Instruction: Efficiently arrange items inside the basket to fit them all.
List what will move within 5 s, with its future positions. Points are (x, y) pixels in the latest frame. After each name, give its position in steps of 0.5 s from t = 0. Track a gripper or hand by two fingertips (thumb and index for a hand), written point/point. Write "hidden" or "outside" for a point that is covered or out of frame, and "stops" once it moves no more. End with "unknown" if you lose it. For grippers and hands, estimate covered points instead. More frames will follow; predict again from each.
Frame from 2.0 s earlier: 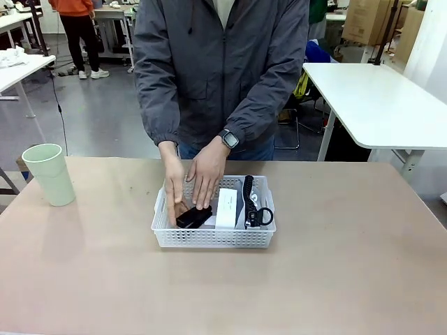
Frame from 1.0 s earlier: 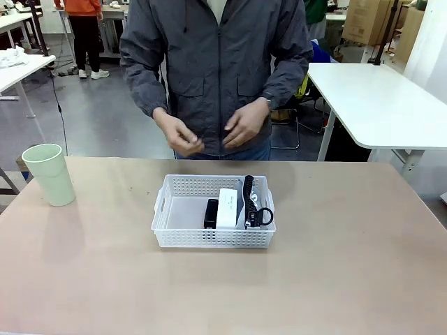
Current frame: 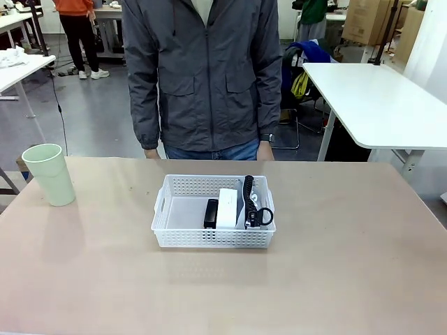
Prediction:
hand on the left: (160, 165)/(157, 178) (166, 165)/(164, 178) (168, 165)/(166, 177) (179, 163)/(176, 176) (191, 162)/(188, 174) (196, 161)/(193, 174) stops
hand on the right: (258, 161)/(261, 174) (258, 161)/(261, 173) (256, 163)/(259, 176) (264, 163)/(267, 176) (275, 163)/(277, 176) (279, 164)/(281, 177) stops
robot's left gripper: outside outside outside outside outside (11, 196)/(5, 194) (31, 201)/(22, 193) (40, 205)/(29, 196) (47, 204)/(34, 194) (58, 201)/(46, 189) (66, 197)/(56, 185)

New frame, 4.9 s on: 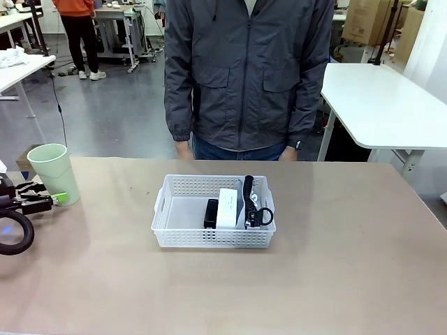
light green plastic cup: (55, 174) (57, 174) (56, 171) (55, 168) (44, 155) (5, 143) (0, 152) (26, 152) (51, 153) (77, 153) (102, 153)
robot's left gripper: (65, 198)/(55, 186) (67, 189)/(57, 177) (73, 179)/(64, 168) (74, 170)/(72, 167) (61, 155)/(56, 149) (12, 137)/(12, 131) outside (1, 148)/(4, 143) (76, 132)/(74, 142) (76, 132)/(74, 142) (97, 132)/(90, 146)

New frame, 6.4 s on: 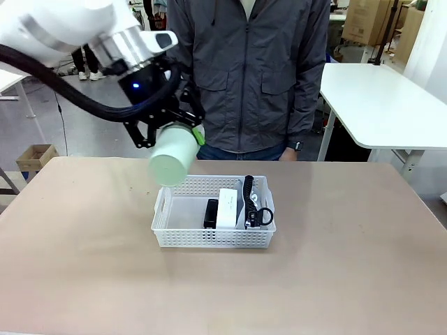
light green plastic cup: (174, 154) (185, 167) (189, 185) (181, 203) (179, 207) (179, 208) (179, 209) (180, 210) (183, 212) (187, 211) (187, 211)
robot's left gripper: (200, 143)/(166, 158) (217, 159)/(183, 168) (208, 181)/(176, 183) (200, 200)/(169, 199) (199, 205)/(168, 204) (199, 208)/(168, 207) (199, 209)/(169, 208) (201, 209)/(168, 207) (201, 208)/(168, 207) (207, 168)/(173, 175) (128, 84)/(116, 116)

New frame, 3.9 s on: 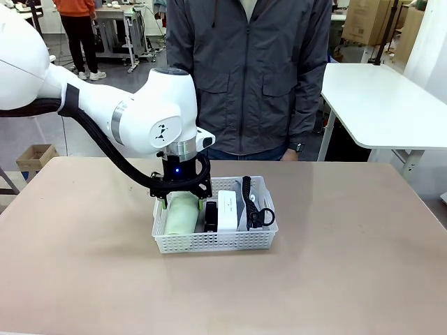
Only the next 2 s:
robot's left gripper: (201, 208)/(168, 207) (209, 183)/(175, 187) (157, 98)/(135, 124) (11, 94)/(34, 131) outside/(26, 143)

